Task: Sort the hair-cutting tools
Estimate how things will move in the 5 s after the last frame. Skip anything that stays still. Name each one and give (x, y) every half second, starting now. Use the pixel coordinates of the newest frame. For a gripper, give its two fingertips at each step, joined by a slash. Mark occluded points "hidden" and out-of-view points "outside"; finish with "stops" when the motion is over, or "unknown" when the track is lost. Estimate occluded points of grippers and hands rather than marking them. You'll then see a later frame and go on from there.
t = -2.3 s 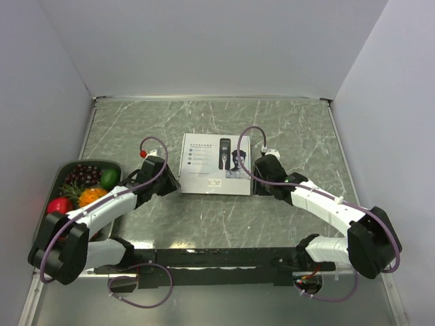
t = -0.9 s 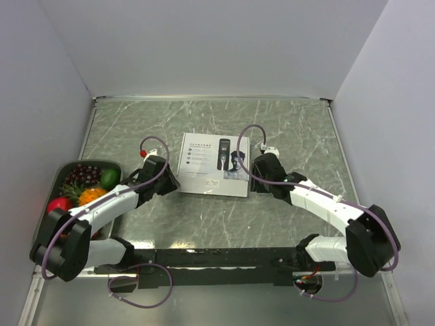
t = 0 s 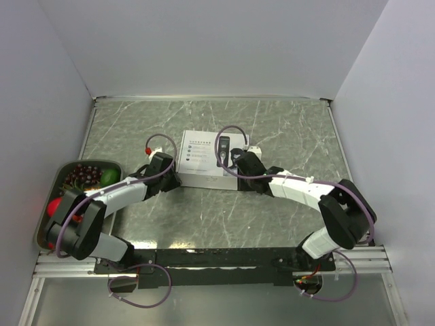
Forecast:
white hair clipper box: (213, 160) (212, 159) (212, 159) (212, 159) (214, 161) (213, 165) (215, 168) (217, 165) (216, 162) (220, 166) (223, 169)
robot's left gripper: (176, 184)/(180, 182) (175, 170)/(181, 167) (186, 130)/(194, 127) (185, 112)/(192, 109) (197, 126)/(202, 125) (189, 142)/(192, 141) (191, 153)/(194, 152) (189, 156)/(192, 155) (185, 158)/(188, 157) (186, 163)/(197, 161) (172, 142)/(196, 136)
robot's right gripper: (241, 184)/(248, 184) (238, 186)/(245, 186) (227, 192)/(235, 192) (221, 195)/(229, 194) (219, 194)/(226, 194) (231, 186)/(238, 187) (245, 187)/(252, 188) (242, 178)/(250, 179) (240, 170)/(247, 171) (249, 175)/(266, 178) (255, 144)/(279, 147)

